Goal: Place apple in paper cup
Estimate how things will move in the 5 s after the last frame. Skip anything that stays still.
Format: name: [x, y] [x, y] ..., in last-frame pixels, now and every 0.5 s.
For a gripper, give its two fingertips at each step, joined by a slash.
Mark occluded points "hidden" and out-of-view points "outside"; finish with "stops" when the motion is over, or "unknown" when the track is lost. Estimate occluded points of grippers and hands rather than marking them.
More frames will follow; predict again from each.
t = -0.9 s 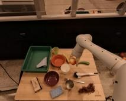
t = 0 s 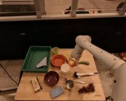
red-yellow apple: [72, 63] [72, 62] [71, 62] [69, 62] [68, 63] [68, 64] [66, 65] [65, 67] [67, 68] stops
robot's right gripper: [72, 64]/[71, 63] [72, 63]/[71, 63] [71, 63]/[70, 62] [69, 63]/[68, 62] [68, 63]/[67, 63] [70, 65]/[64, 63] [74, 66]/[61, 62] [74, 65]/[60, 62] stops

